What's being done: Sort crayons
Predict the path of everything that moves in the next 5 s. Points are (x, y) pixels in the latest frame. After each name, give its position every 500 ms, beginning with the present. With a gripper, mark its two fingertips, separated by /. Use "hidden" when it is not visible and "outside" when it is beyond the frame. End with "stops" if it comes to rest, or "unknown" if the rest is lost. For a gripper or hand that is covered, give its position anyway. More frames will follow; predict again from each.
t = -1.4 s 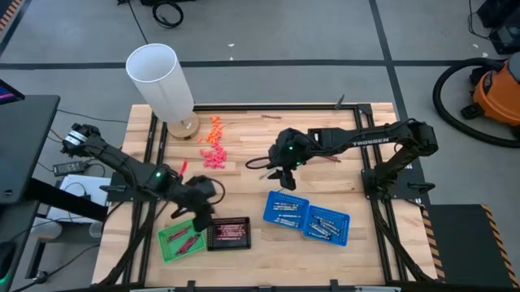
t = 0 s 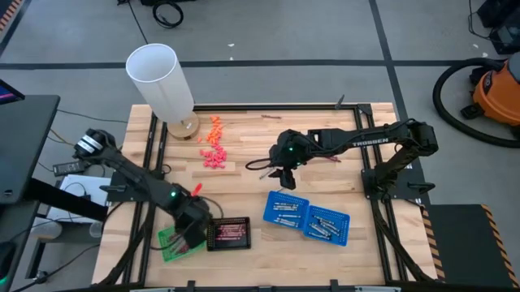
thick pale crayon: (267, 174) hidden hidden hidden hidden (275, 170) (290, 160) (300, 134) (301, 127) stops
robot's left gripper: (187, 231)/(191, 238) (226, 207)/(231, 212) (249, 182)/(254, 188) (264, 167)/(269, 173) (264, 175)/(265, 176) (267, 174)/(267, 174) (284, 164)/(284, 164) (298, 136)/(298, 137) (299, 128)/(300, 128) (299, 126)/(299, 126) (297, 128)/(299, 132)
robot's right gripper: (269, 176)/(269, 167) (286, 164)/(287, 155) (298, 163)/(299, 154) (317, 149)/(319, 140) (321, 141)/(324, 132) (319, 140)/(322, 131) (296, 139)/(298, 131) (299, 121)/(300, 113) (299, 119)/(300, 112) (299, 120)/(299, 116) (300, 124)/(300, 122)

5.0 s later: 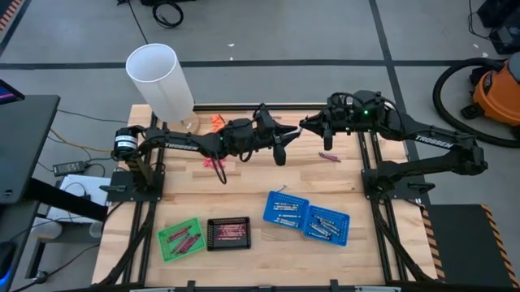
thick pale crayon: (301, 127) (303, 148) (304, 170) (306, 191) hidden (326, 217) stops
blue plastic basket: (286, 210) (286, 210) (286, 210) (286, 210) (286, 210) (286, 210) (285, 211) (282, 218) stops
robot's left gripper: (297, 128)/(299, 132) (286, 155)/(290, 162) (281, 167)/(283, 176) (270, 178)/(271, 189) (263, 193)/(263, 204) (262, 186)/(263, 197) (260, 185)/(261, 196) (253, 181)/(255, 192) (255, 180)/(257, 191) (230, 176)/(234, 186) (208, 172)/(212, 181)
robot's right gripper: (300, 124)/(300, 122) (304, 139)/(305, 137) (305, 171)/(306, 170) (315, 210)/(316, 208) (326, 225)/(328, 221) (315, 203)/(317, 199) (295, 191)/(298, 186) (289, 201)/(291, 196) (284, 189)/(284, 183) (281, 192)/(280, 187) (285, 186)/(285, 186)

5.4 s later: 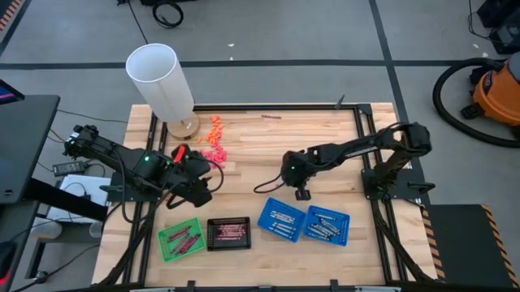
thin gray crayon: (288, 185) (285, 195) (284, 210) stops
pale pinkish crayon: hidden hidden (328, 155) (328, 155) (328, 155) (328, 155) (328, 155) (328, 155) (328, 156) (327, 159) (323, 170)
robot's left gripper: (207, 168)/(211, 177) (213, 163)/(217, 173) (214, 164)/(218, 173) (214, 164)/(218, 174) (215, 164)/(219, 174) (215, 159)/(220, 168) stops
robot's right gripper: (288, 185)/(288, 183) (289, 196)/(289, 195) (289, 211)/(290, 210) (289, 205)/(290, 201) (305, 174)/(307, 170) (326, 155)/(329, 151) (328, 155)/(330, 151) (326, 155)/(328, 151) (325, 155)/(326, 153) (324, 152)/(324, 151) (319, 150)/(320, 149)

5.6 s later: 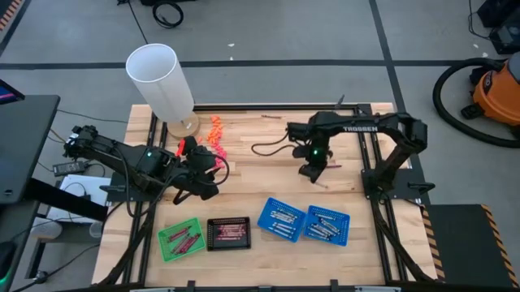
pale pinkish crayon: (319, 184) hidden hidden (328, 219) stops
thick magenta crayon: (331, 166) hidden hidden hidden (331, 166) (331, 166) (331, 166) (314, 167) (293, 167) (272, 168) (258, 169)
robot's left gripper: (215, 158)/(220, 168) (216, 159)/(220, 169) (216, 164)/(219, 174) (216, 164)/(219, 174) (216, 164)/(220, 174) (216, 162)/(220, 171) (216, 162)/(220, 171) (216, 162)/(220, 171) (240, 176)/(244, 185) (251, 171)/(255, 179) (257, 166)/(262, 176)
robot's right gripper: (313, 182)/(314, 181) (315, 203)/(315, 202) (324, 219)/(324, 216) (323, 207)/(325, 202) (330, 176)/(331, 171) (323, 169)/(323, 162) (326, 172)/(326, 166) (323, 171)/(323, 170) (297, 169)/(297, 169) (265, 167)/(265, 167) (255, 167)/(255, 167)

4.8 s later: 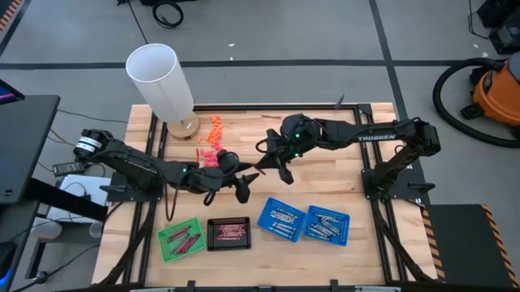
thick magenta crayon: (258, 169) (257, 169) (257, 169) (253, 171) (231, 179) (200, 197) hidden hidden hidden hidden hidden
robot's left gripper: (254, 165)/(259, 174) (259, 165)/(263, 174) (260, 168)/(261, 171) (261, 171)/(261, 172) (234, 181)/(234, 183) (206, 208)/(206, 209) (189, 226)/(190, 227) (180, 232)/(181, 233) (179, 239)/(180, 240) (176, 240)/(177, 241) (171, 242)/(172, 243)
robot's right gripper: (256, 167)/(256, 167) (254, 167)/(254, 167) (254, 169)/(254, 169) (263, 166)/(262, 161) (291, 155)/(292, 151) (297, 158)/(298, 154) (294, 157)/(295, 153) (287, 155)/(288, 151) (274, 151)/(276, 147) (270, 156)/(271, 152) (272, 164)/(272, 160)

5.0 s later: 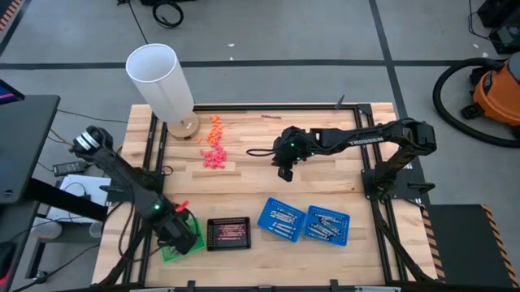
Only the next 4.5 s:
thin reddish crayon: (271, 117) (271, 117) (271, 117) hidden (271, 117) (272, 118) (272, 120) (270, 122) (263, 126) (251, 138)
robot's left gripper: (171, 242)/(172, 243) (175, 240)/(176, 241) (176, 237)/(183, 243) (195, 206)/(200, 211) (197, 199)/(202, 205) (198, 198)/(203, 204) (198, 198)/(203, 204) (202, 189)/(208, 195) (203, 186)/(209, 192) (217, 171)/(223, 176)
robot's right gripper: (272, 164)/(272, 160) (276, 168)/(277, 164) (278, 161)/(278, 157) (270, 132)/(271, 128) (269, 121)/(271, 116) (274, 121)/(277, 115) (276, 122)/(277, 122) (274, 125)/(274, 125) (270, 129)/(270, 129) (261, 140)/(261, 140)

